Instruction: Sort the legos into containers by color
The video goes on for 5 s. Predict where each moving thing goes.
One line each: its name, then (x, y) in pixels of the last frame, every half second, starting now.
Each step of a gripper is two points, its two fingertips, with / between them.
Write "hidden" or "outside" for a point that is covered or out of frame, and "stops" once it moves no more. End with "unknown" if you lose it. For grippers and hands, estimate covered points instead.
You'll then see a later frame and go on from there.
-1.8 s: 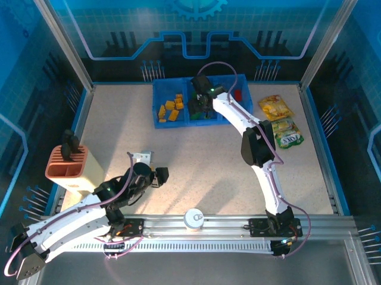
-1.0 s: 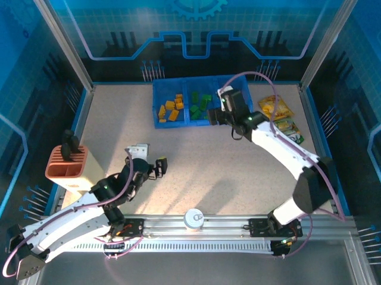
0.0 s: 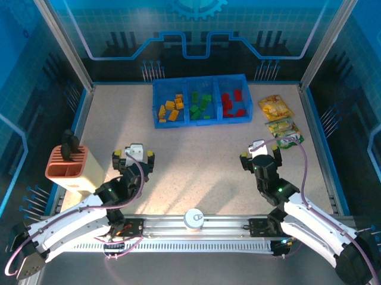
robot's left gripper: (122, 151)/(146, 152) (115, 156)/(138, 156) (111, 156)/(135, 154) (109, 151)/(133, 148) (108, 150)/(132, 146) (108, 149)/(132, 145) (108, 148)/(131, 144) (109, 148)/(132, 143) (112, 147)/(134, 143) (118, 145)/(140, 142) (125, 136)/(146, 137)
robot's right gripper: (248, 152)/(271, 148) (248, 159)/(271, 154) (252, 155)/(275, 153) (258, 148)/(281, 150) (259, 143)/(282, 146) (257, 140)/(279, 143) (263, 138)/(284, 143) (262, 141)/(283, 146) (246, 138)/(267, 136) stops

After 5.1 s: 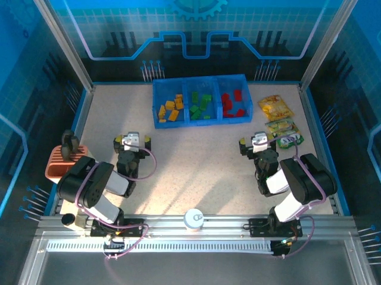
robot's right gripper: (245, 138)/(266, 135) (252, 126)/(273, 125) (251, 130)/(271, 130) (246, 133)/(266, 130) stops

